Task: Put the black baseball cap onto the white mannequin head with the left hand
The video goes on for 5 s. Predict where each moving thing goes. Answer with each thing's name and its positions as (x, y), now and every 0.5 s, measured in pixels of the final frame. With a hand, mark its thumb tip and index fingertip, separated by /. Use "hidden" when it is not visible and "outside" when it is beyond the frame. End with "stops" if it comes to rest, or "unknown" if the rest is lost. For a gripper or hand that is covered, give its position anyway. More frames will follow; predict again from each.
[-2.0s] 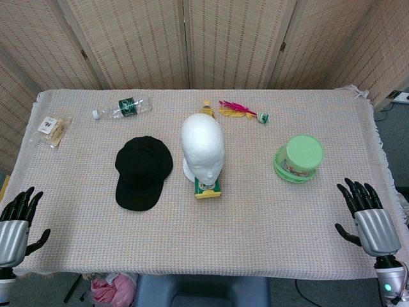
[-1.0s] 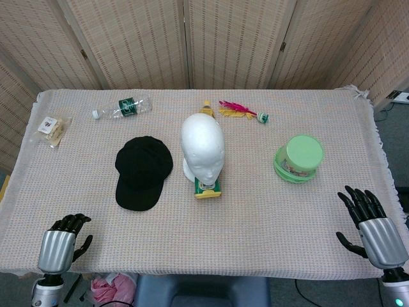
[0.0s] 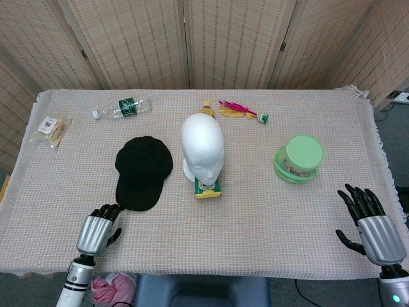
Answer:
black baseball cap: (143, 172) (143, 172) (143, 172) (143, 172) (143, 172) (144, 171) (144, 170) (137, 161) (131, 156) (118, 151) (109, 146)
left robot hand: (120, 229)/(123, 208) (123, 221)/(126, 200) (128, 214)/(128, 194) (131, 214)/(132, 195) (134, 211)/(134, 193) (136, 209)/(137, 191) (137, 205)/(137, 192) (128, 194)/(128, 188) (115, 188)/(116, 182) (98, 180)/(99, 177) (81, 173)/(82, 169)
right robot hand: (337, 231)/(338, 191) (343, 228)/(348, 187) (344, 227)/(349, 187) (343, 226)/(348, 186) (344, 227)/(349, 187) (346, 226)/(352, 186) (345, 226)/(351, 186) (344, 227)/(350, 187) (343, 230)/(348, 189) (343, 233)/(348, 192) (344, 234)/(349, 194)

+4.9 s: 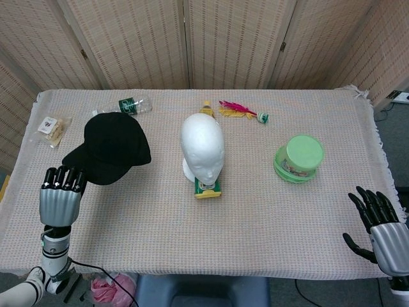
black baseball cap: (110, 148) (107, 136) (116, 120) (142, 110) (168, 100) (185, 107) (194, 125) (197, 141) (199, 149) stops
left robot hand: (83, 175)/(84, 171) (73, 166)/(73, 161) (82, 151)/(82, 146) (109, 137)/(109, 132) (139, 122)/(140, 116) (159, 129)/(162, 124) (172, 152)/(177, 146) (179, 171)/(185, 165) (183, 183)/(190, 177) (177, 183)/(184, 171) (152, 181)/(158, 161)
right robot hand: (344, 234)/(349, 194) (344, 236)/(349, 196) (344, 236)/(349, 196) (349, 235)/(355, 195) (355, 233)/(361, 192) (358, 233)/(364, 192) (361, 238)/(368, 197) (364, 242)/(371, 201) (365, 243)/(373, 202) (365, 242)/(372, 202) (362, 242)/(368, 201)

